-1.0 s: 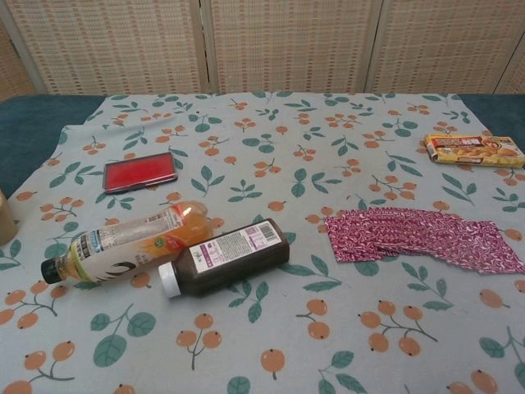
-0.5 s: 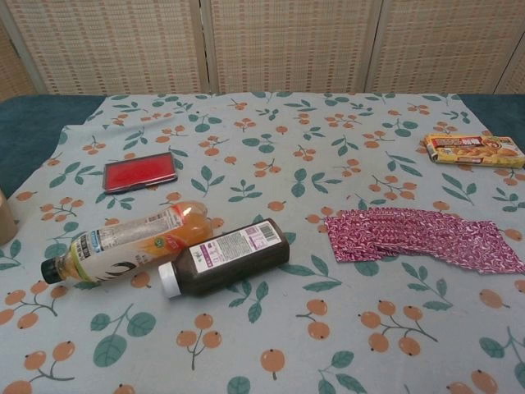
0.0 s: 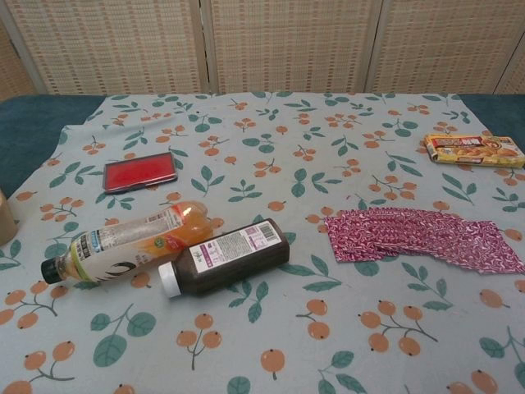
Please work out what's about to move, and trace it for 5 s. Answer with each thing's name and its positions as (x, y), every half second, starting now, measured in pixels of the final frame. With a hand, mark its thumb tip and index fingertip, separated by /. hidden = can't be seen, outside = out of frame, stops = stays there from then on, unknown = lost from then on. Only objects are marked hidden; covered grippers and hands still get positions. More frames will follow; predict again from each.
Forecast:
pink patterned playing card: (489, 246) (489, 246) (489, 246) (489, 246) (498, 248) (520, 264) (523, 268) (523, 270) stops
right robot hand: outside outside (523, 250)/(502, 244) (523, 244)/(486, 241) (523, 249)/(493, 245) outside outside outside outside (522, 247)/(499, 244) (513, 240)/(479, 245)

